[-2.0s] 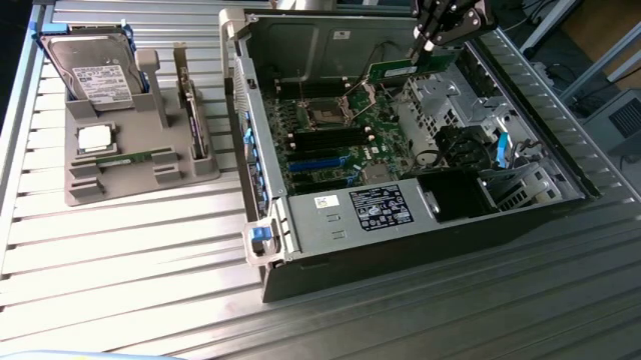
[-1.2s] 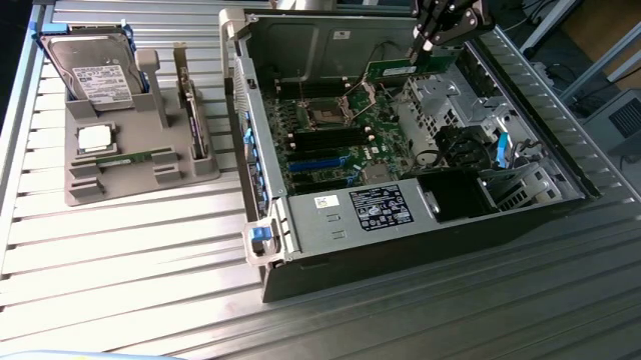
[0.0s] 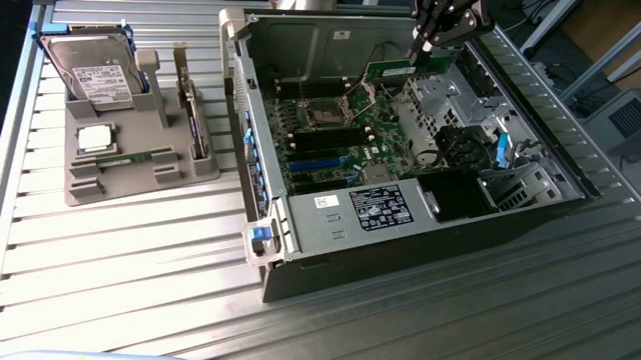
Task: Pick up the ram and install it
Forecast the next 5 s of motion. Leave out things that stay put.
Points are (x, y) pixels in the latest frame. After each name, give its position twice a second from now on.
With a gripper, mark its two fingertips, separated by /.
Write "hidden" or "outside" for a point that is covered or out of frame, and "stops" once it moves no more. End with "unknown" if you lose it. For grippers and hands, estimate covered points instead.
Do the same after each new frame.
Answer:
green RAM stick: (410, 67) (409, 68) (408, 68) (408, 69) (406, 70) (405, 72) (403, 73) (401, 75) (399, 77) (396, 81) (393, 87)
gripper: (414, 59)/(415, 61) (414, 60)/(415, 61) (413, 60)/(414, 62) (412, 61)/(413, 62) (412, 62)/(413, 63) (411, 63)/(412, 64) (408, 65)/(408, 66) (406, 67)/(407, 68) (404, 69)/(405, 70) (402, 72)/(403, 74) (399, 77)/(400, 78)

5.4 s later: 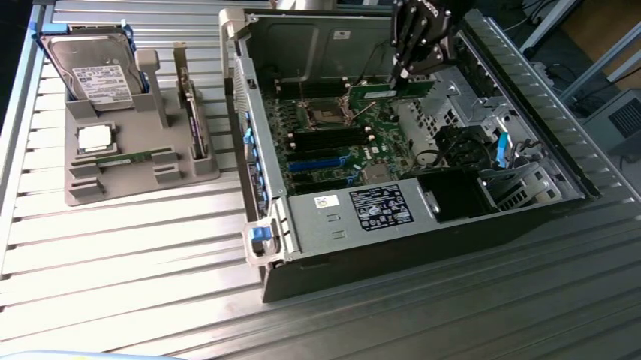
green RAM stick: (391, 91) (381, 96) (371, 101) (361, 106) (355, 111) (350, 115) (349, 119) (348, 123) (347, 126) (344, 128) (341, 129)
gripper: (396, 82)/(397, 83) (388, 90)/(389, 91) (379, 97)/(379, 98) (366, 100)/(367, 101) (360, 104)/(360, 105) (354, 110)/(355, 111) (352, 114)/(352, 115) (349, 120)/(350, 121) stops

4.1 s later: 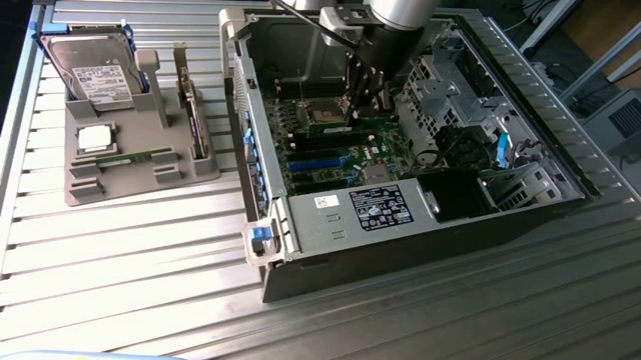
green RAM stick: (347, 127) (344, 128) (341, 130) (338, 131) (335, 132) stops
gripper: (349, 123)/(349, 124) (348, 122)/(349, 124) (346, 124)/(346, 125) (342, 127)/(343, 129) (339, 128)/(339, 130) stops

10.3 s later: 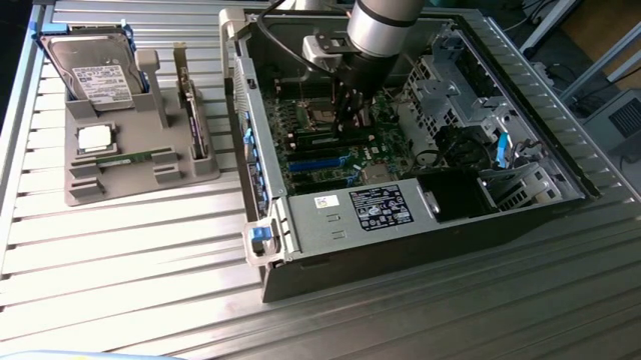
gripper: (336, 136)/(336, 137) (336, 137)/(336, 138) (335, 135)/(337, 140) (338, 129)/(340, 133) (352, 130)/(352, 130) (377, 128)/(377, 128) (390, 126)/(391, 127) (374, 130)/(374, 130) (369, 133)/(369, 133) (362, 129)/(362, 130) (335, 134)/(335, 134)

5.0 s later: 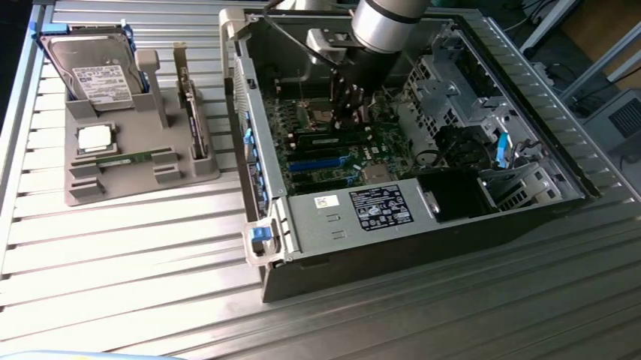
gripper: (335, 134)/(335, 134) (321, 135)/(321, 136) (311, 136)/(312, 137) (311, 136)/(311, 136) (311, 133)/(311, 133) (305, 137)/(305, 137) (306, 135)/(306, 135) (322, 131)/(322, 131) (341, 128)/(341, 128) (357, 126)/(357, 126) (369, 118)/(369, 119)

